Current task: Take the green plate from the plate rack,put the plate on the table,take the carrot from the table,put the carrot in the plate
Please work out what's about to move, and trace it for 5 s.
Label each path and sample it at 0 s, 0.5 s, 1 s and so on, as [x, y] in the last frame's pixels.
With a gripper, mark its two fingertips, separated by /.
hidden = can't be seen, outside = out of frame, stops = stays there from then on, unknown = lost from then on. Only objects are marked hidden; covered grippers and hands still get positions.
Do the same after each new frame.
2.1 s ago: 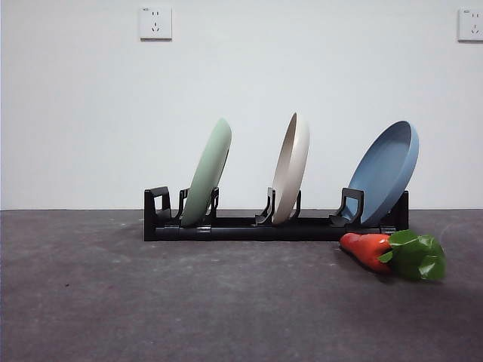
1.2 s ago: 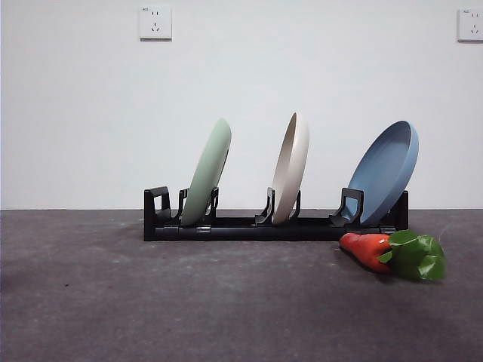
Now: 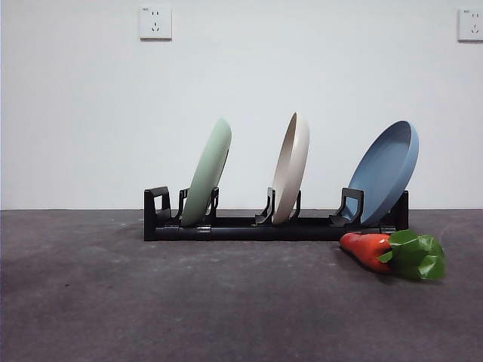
green plate: [206, 172] [206, 172] [206, 172] [206, 172] [207, 171] [207, 157] [206, 118] [185, 45] [192, 159] [219, 258] [220, 262]
left gripper: outside outside [180, 64]/[222, 29] [202, 127]/[242, 112] [214, 144]/[239, 137] [223, 125]/[229, 126] [220, 80]/[226, 81] outside [214, 163]/[213, 153] [227, 287]/[223, 268] [241, 308]/[229, 260]

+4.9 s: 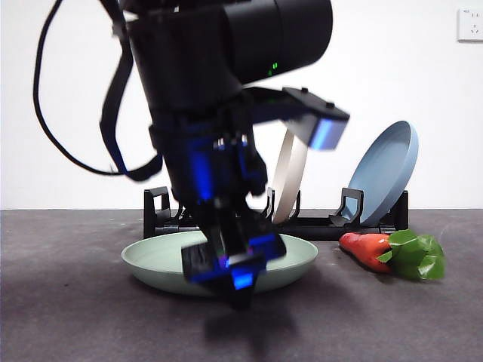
orange carrot with green leaves: [394, 255] [394, 255] [394, 255] [396, 256] [356, 232] [261, 204] [227, 253] [232, 256] stops
right gripper: outside [348, 161]/[417, 181] [338, 242]/[412, 245] [357, 258]/[398, 248] [323, 233]/[354, 223] [227, 202]/[264, 197] [186, 246]/[233, 242] [217, 136]/[298, 169] [430, 76]/[481, 106] outside outside

